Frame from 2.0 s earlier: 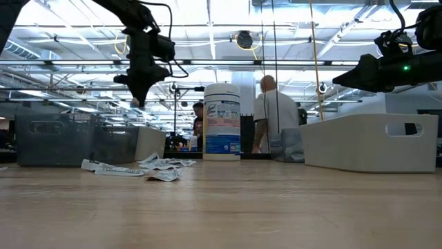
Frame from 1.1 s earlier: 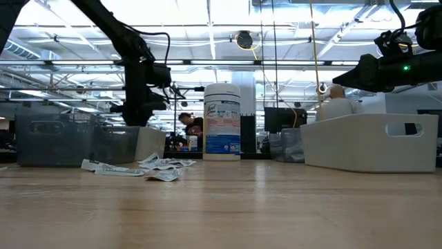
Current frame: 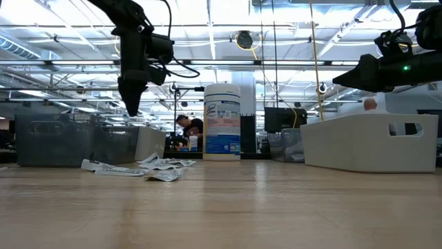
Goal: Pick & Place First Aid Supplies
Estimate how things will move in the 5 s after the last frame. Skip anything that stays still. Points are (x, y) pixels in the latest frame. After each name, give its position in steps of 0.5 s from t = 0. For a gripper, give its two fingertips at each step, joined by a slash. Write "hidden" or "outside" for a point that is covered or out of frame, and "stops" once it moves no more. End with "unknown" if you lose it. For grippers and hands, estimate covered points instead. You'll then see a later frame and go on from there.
small white first aid packet: (157, 165) (157, 165) (157, 165) (157, 165) (157, 165) (157, 164) (156, 164) (155, 163) (153, 138) (151, 99) (147, 115)
robot's left gripper: (133, 116)/(135, 116) (147, 110)/(147, 109) (142, 102)/(136, 98) (165, 105)/(159, 101) (172, 112)/(167, 108) (165, 147)/(159, 149) (171, 167)/(166, 171) (163, 175)/(163, 175) (166, 123)/(166, 123) (166, 99)/(166, 99) (154, 115)/(154, 115)

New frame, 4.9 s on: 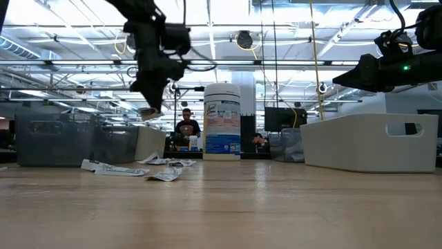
small white first aid packet: (151, 113) (132, 119) hidden hidden hidden hidden hidden hidden hidden hidden hidden
robot's left gripper: (159, 113)/(159, 113) (138, 119)/(138, 119) (140, 137)/(140, 137) (142, 144)/(144, 144) (140, 137)/(148, 138) (129, 117)/(130, 117) (133, 115)/(131, 114) (141, 107)/(133, 105) (135, 95)/(119, 90) (123, 110)/(101, 107) (111, 150)/(87, 151)

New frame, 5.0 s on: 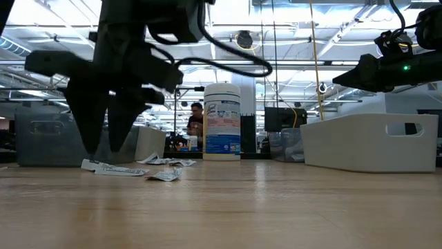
small white first aid packet: (101, 166) (101, 166) (99, 165) (124, 121) (145, 88) (146, 99) (140, 114) hidden hidden hidden hidden
robot's left gripper: (111, 150)/(87, 151) (110, 171)/(90, 176) (105, 175)/(104, 175) (131, 128)/(131, 128) (148, 84)/(148, 84) (153, 100)/(153, 99) (143, 106)/(143, 106) (141, 140)/(141, 140) (140, 143)/(144, 144) (139, 135)/(148, 136) (132, 116)/(136, 116)

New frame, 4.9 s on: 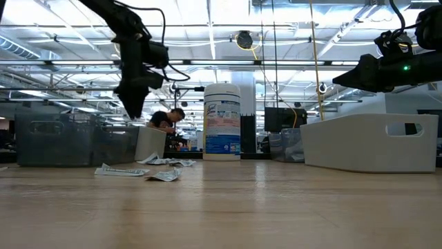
small white first aid packet: (182, 163) (182, 163) (182, 163) (182, 163) (182, 163) (181, 163) (181, 162) (175, 143) (165, 120) (153, 114) (141, 121)
robot's left gripper: (134, 119)/(139, 119) (137, 111)/(138, 111) (157, 107)/(154, 105) (161, 107)/(154, 105) (173, 135)/(167, 136) (182, 163)/(177, 166) (180, 166)/(180, 166) (178, 148)/(178, 148) (162, 116)/(162, 116) (155, 116)/(156, 115) (139, 121)/(139, 121)

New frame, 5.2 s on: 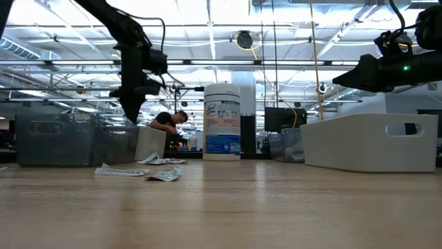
small white first aid packet: (153, 160) (153, 160) (153, 160) (153, 160) (153, 160) (153, 160) (153, 160) (153, 160) (152, 160) (154, 159) (157, 142)
robot's left gripper: (134, 124)/(134, 124) (135, 145)/(135, 145) (134, 145)/(138, 145) (133, 135)/(141, 136) (130, 122)/(138, 122) (151, 113)/(156, 113) (162, 107)/(163, 105) (158, 129)/(157, 129) (155, 160)/(152, 163) (155, 164)/(154, 165) (160, 143)/(160, 143)

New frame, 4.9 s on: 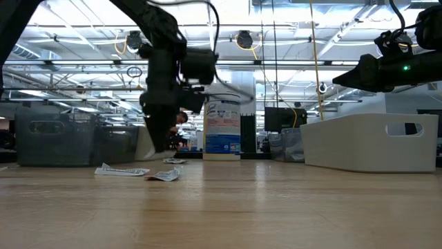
small white first aid packet: (159, 154) (153, 110) (145, 113) (136, 116) (129, 118) hidden hidden hidden hidden hidden hidden
robot's left gripper: (157, 156)/(157, 156) (153, 114)/(153, 114) (142, 104)/(142, 104) (134, 113)/(134, 113) (131, 123)/(131, 123) (131, 142)/(132, 142) (128, 141)/(133, 142) (132, 129)/(138, 130) (127, 112)/(134, 112) (160, 106)/(165, 104) (176, 124)/(179, 121)

